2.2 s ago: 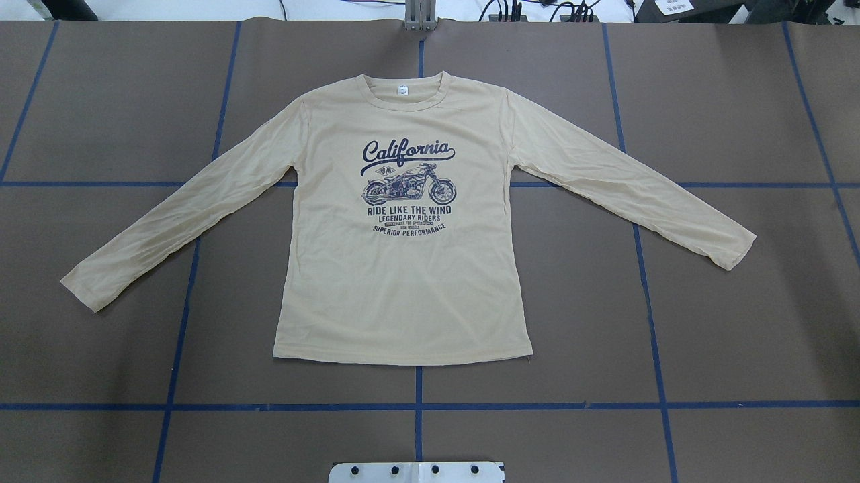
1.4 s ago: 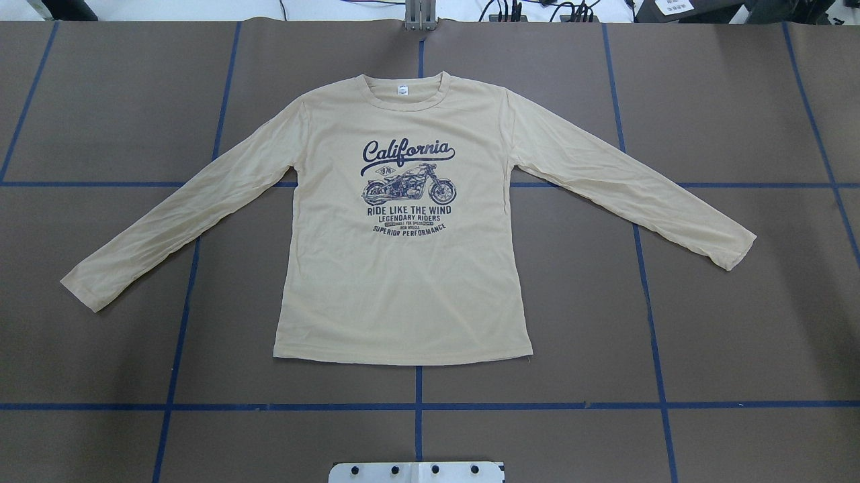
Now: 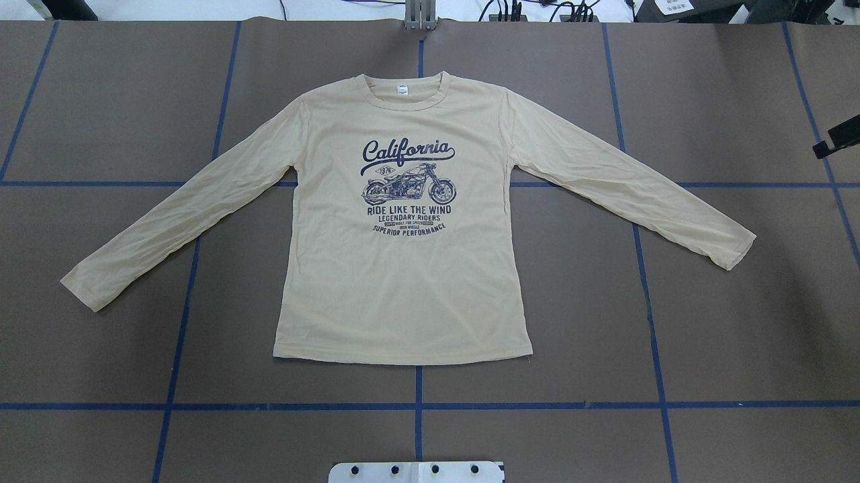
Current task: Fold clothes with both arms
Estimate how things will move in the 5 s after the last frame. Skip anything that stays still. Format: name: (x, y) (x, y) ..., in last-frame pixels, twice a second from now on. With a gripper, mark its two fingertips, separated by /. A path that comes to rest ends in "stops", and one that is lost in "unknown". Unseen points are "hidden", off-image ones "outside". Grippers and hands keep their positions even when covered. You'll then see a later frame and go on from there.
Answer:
robot's right gripper: (799, 163)/(841, 155) (744, 191)/(785, 187) (730, 209)/(770, 206) (723, 227)/(764, 223) (725, 234)/(766, 229) (724, 239)/(765, 234) (721, 244)/(760, 239) (724, 245)/(747, 242) (728, 240)/(729, 240) (717, 222)/(718, 222) (649, 162)/(650, 162)

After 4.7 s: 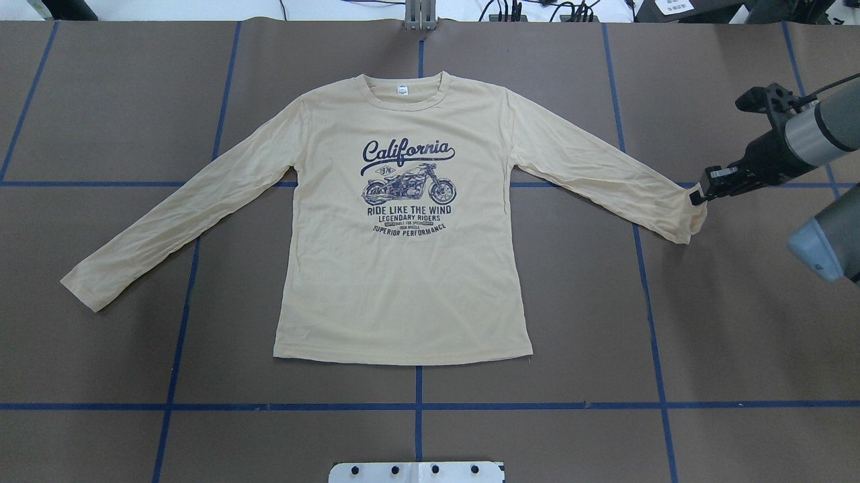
cream long-sleeve printed shirt: (400, 217) (393, 216) (388, 213) (382, 214) (378, 216) stops
robot's right gripper: (693, 200)/(694, 200) (613, 135)/(614, 135) (536, 80)/(537, 81) (458, 19)/(459, 20) (377, 37)/(379, 38) (354, 59)/(356, 59) (351, 73)/(352, 73) (333, 92)/(335, 91) (323, 84)/(339, 82) (290, 72)/(341, 73) (316, 65)/(371, 74)

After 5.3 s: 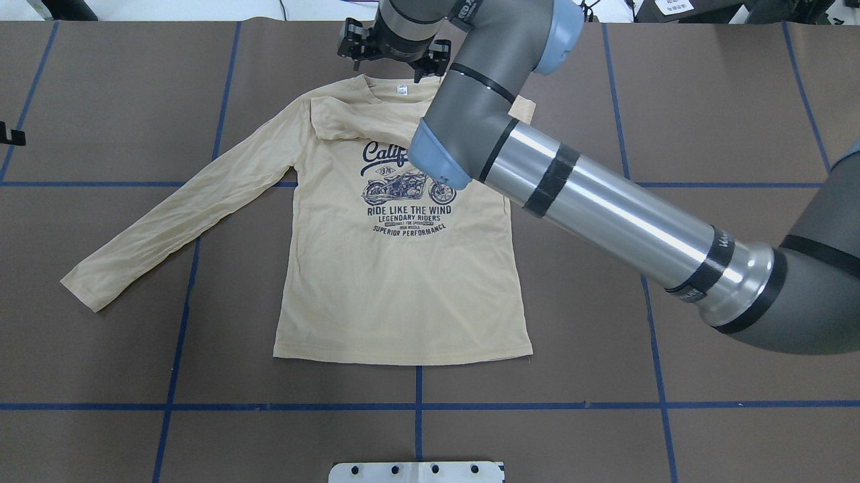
robot's left gripper: outside/(21, 140) (23, 203)/(73, 194) (42, 255)/(93, 241) (44, 278)/(96, 263) (42, 283)/(94, 269) (50, 289)/(98, 277) (58, 290)/(98, 280) (60, 290)/(99, 280) (61, 291)/(99, 281) (65, 292)/(99, 284) (71, 292)/(97, 285)
robot's right gripper: (362, 68)/(417, 79) (490, 106)/(545, 111) (558, 144)/(616, 141) (565, 149)/(623, 146) stops

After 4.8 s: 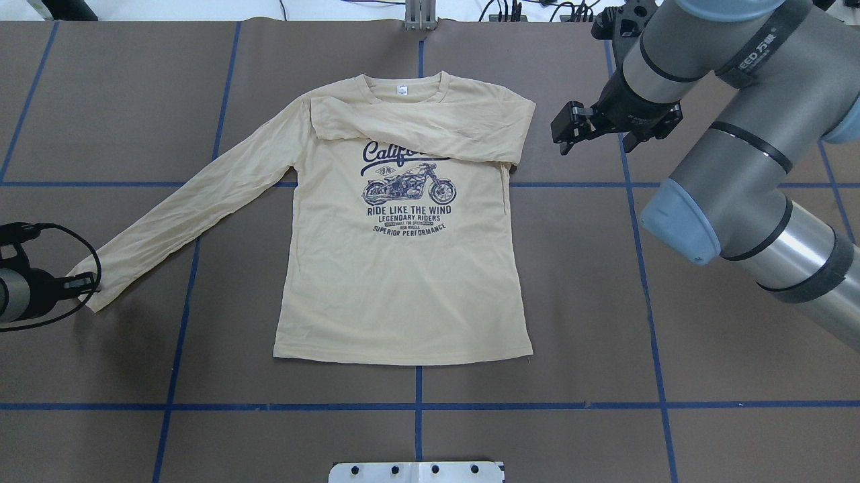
cream long-sleeve printed shirt: (378, 221) (378, 221) (378, 221) (382, 219) (387, 217) (393, 217) (403, 219) stops
robot's left gripper: (68, 292)/(99, 285) (79, 291)/(94, 287) (89, 288)/(92, 287) (110, 282)/(111, 282) (147, 192)/(147, 192) (231, 89)/(232, 88) (358, 39)/(358, 38) (446, 108)/(446, 107) (455, 130)/(456, 130) (479, 174)/(481, 173) (461, 193)/(491, 164)
robot's right gripper: (564, 150)/(622, 148) (564, 151)/(622, 148) (565, 149)/(623, 147) (569, 148)/(627, 147) (581, 149)/(639, 149) (617, 169)/(676, 171) (655, 176)/(715, 180) (671, 176)/(731, 182) stops

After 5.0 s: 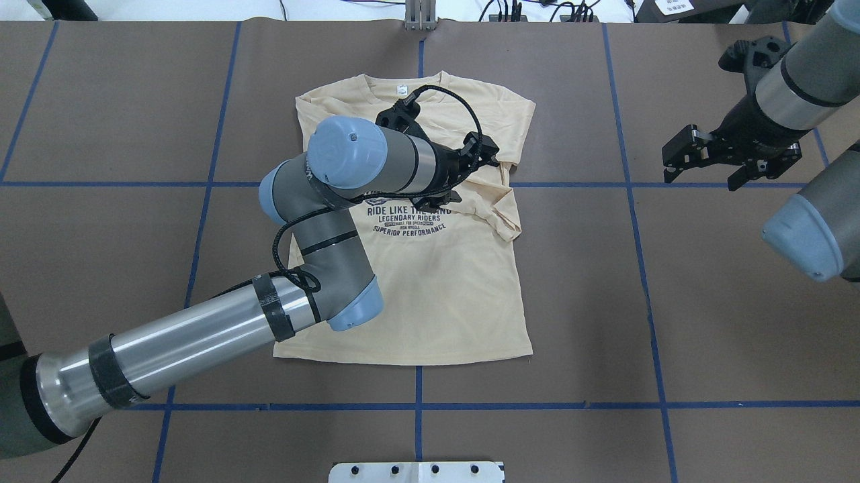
robot's left gripper: (462, 192)/(492, 164) (391, 191)/(426, 159) (314, 210)/(352, 182) (295, 217)/(333, 189) (295, 219)/(333, 193) stops
robot's right gripper: (668, 179)/(728, 185) (646, 183)/(704, 189) (591, 225)/(643, 237) (559, 292)/(609, 304) (519, 324)/(569, 335) (496, 335)/(545, 345) (500, 337)/(548, 347) (500, 343)/(545, 351) (502, 346)/(540, 354) (506, 348)/(536, 354) (515, 351)/(523, 352)

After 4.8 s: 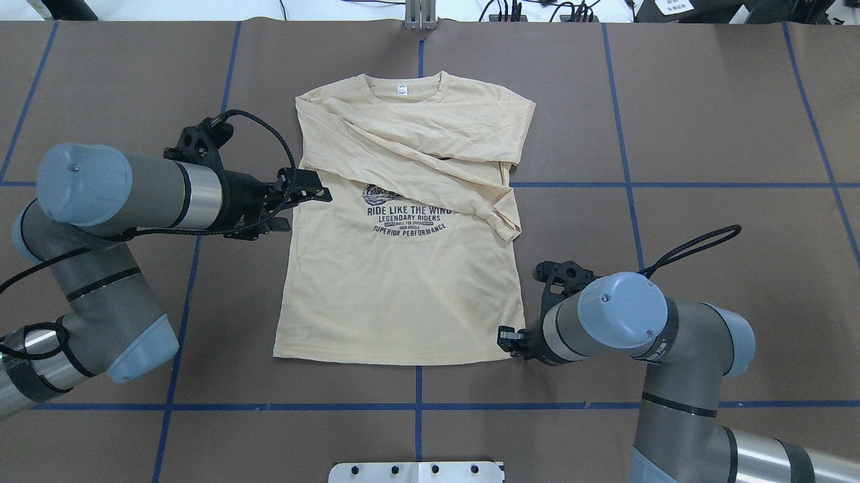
robot's left gripper: (290, 223)/(328, 196) (291, 223)/(329, 196) (265, 240)/(303, 213) (269, 287)/(311, 264) (281, 321)/(326, 302) (279, 331)/(327, 314) (268, 333)/(317, 316) (265, 338)/(313, 322) (264, 344)/(309, 329) (268, 345)/(307, 332) (269, 350)/(308, 338)
robot's right gripper: (510, 350)/(530, 354) (517, 350)/(517, 350) (510, 348)/(510, 348) (509, 342)/(510, 342) (508, 340)/(508, 340) (508, 339)/(509, 339) stops

